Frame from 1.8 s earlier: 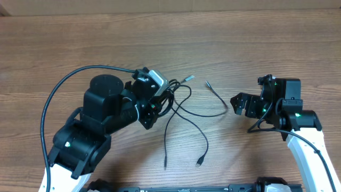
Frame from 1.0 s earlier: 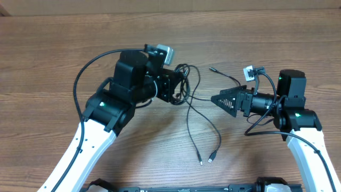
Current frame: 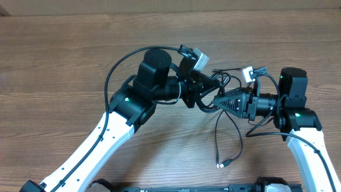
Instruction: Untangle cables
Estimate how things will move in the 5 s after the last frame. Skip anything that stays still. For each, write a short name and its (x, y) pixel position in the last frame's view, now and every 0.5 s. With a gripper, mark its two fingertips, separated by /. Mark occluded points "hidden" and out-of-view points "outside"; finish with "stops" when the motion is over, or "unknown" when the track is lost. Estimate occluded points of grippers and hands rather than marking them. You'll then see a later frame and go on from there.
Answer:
black cable with silver plugs: (226, 103) (229, 100) (233, 98) (231, 98) (229, 98) (228, 99) (229, 99) (230, 98) stops
black cable with black USB plug: (213, 93) (214, 89) (219, 88) (217, 88) (215, 88) (214, 89) (215, 90) (219, 90) stops
robot's left gripper: (218, 84)/(218, 84) (204, 82)/(222, 97) (185, 87)/(206, 95) (187, 85)/(206, 91) (191, 81)/(203, 84) (193, 80)/(205, 83) (204, 83)/(204, 83) (215, 81)/(215, 81) (225, 82)/(225, 82) (202, 68)/(204, 68) (194, 78)/(211, 80)
robot's right gripper: (215, 102)/(215, 99) (217, 99)/(217, 99) (224, 94)/(224, 94) (220, 94)/(220, 94) (218, 95)/(218, 95) (217, 96)/(217, 96) (217, 96)/(217, 96) (218, 96)/(218, 96) (221, 96)/(221, 96) stops

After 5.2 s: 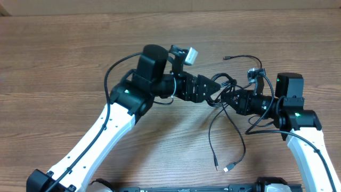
black cable with small plug: (217, 107) (217, 106) (218, 107) (219, 109) (220, 110) (216, 115) (217, 115) (217, 115) stops
black cable with silver plugs: (232, 99) (232, 98) (232, 99) (232, 100) (232, 101) (228, 103) stops
black cable with black USB plug: (221, 90) (219, 89) (218, 91) (217, 94) (216, 97) (216, 102) (215, 102) (213, 102) (211, 102) (211, 103) (210, 106)
robot's left gripper: (201, 82)/(219, 87) (192, 83)/(212, 87) (190, 80)/(209, 84) (189, 82)/(207, 85) (190, 88)/(210, 95) (192, 88)/(214, 101) (189, 87)/(211, 102) (182, 85)/(204, 103) (173, 82)/(196, 99) (170, 84)/(191, 103) (167, 82)/(183, 102)
robot's right gripper: (223, 96)/(223, 96) (222, 96)/(222, 96) (220, 96)/(220, 96) (218, 96)/(218, 96) stops

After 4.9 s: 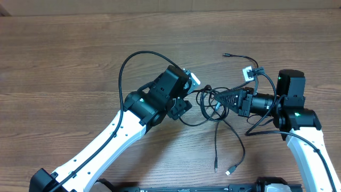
black cable with small plug: (215, 116) (214, 116) (215, 116) (217, 116) (217, 116) (217, 116) (217, 117) (214, 114) (204, 104) (190, 88) (175, 73)
black cable with silver plugs: (226, 104) (226, 104) (226, 105) (230, 105) (230, 105) (230, 105) (229, 105) (228, 102) (215, 93) (195, 80) (175, 67)
black cable with black USB plug: (210, 106) (210, 105) (212, 104) (215, 105) (215, 105) (215, 105) (215, 105) (213, 102) (204, 92) (190, 80) (177, 68)
robot's left gripper: (167, 83)/(183, 102) (162, 77)/(177, 100) (177, 90)/(199, 107) (194, 104)/(214, 118) (195, 99)/(212, 108) (204, 103)/(223, 112) (208, 104)/(216, 107) (212, 103)/(212, 103) (206, 73)/(206, 73) (196, 51)/(196, 51) (174, 34)/(174, 34)
robot's right gripper: (216, 97)/(216, 97) (216, 97)/(216, 97) (219, 94)/(219, 94) (221, 94)/(221, 94) (221, 93)/(221, 93) (220, 94)/(220, 94) (218, 94)/(218, 94) (218, 95)/(218, 95) (220, 94)/(224, 95) (220, 95)/(231, 97) (222, 94)/(236, 97)

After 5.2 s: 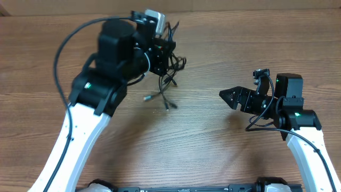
black cable with small plug: (169, 67) (180, 94) (194, 95) (197, 94) (197, 94) (197, 93) (197, 94) (203, 89) (211, 83) (238, 70) (276, 54)
black cable with silver plugs: (167, 61) (177, 84) (178, 84) (178, 83) (178, 83) (178, 83) (178, 83) (180, 83) (181, 83) (184, 84) (186, 86)
black cable with black USB plug: (172, 63) (184, 93) (200, 97) (204, 96) stops
robot's left gripper: (174, 46)/(174, 46) (179, 85)/(198, 91) (155, 85)/(180, 93) (120, 87)/(149, 86) stops
robot's right gripper: (222, 94)/(236, 97) (222, 94)/(237, 97) (221, 93)/(238, 97) (224, 93)/(243, 98) (227, 92)/(246, 99) (228, 98)/(234, 100) (224, 95)/(238, 98) (222, 100)/(229, 100) (229, 82)/(229, 82) outside outside

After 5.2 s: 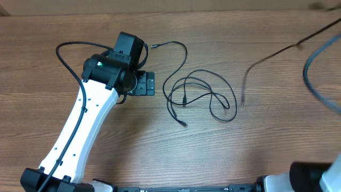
black cable with small plug: (290, 48) (313, 77) (331, 99) (331, 99) (331, 101) (331, 101) hidden (331, 101) stops
black cable with silver plugs: (186, 86) (186, 86) (186, 86) (186, 86) (186, 86) (186, 86) (186, 86) (186, 87) (186, 88) (186, 89) (196, 64)
robot's right gripper: outside outside outside outside outside (294, 32)/(312, 45) (239, 71)/(261, 76) (215, 86)/(233, 83) (213, 101)/(224, 98) (215, 105)/(215, 105) (217, 87)/(217, 87)

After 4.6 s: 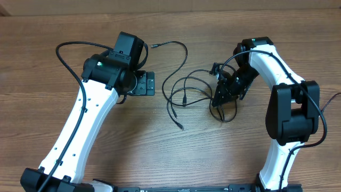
black cable with silver plugs: (186, 90) (198, 58) (218, 33) (267, 31) (309, 33) (319, 47) (319, 53) (321, 63) stops
robot's right gripper: (215, 105)/(215, 105) (217, 73)/(217, 73) outside outside outside outside outside outside outside outside (287, 50)/(306, 66)

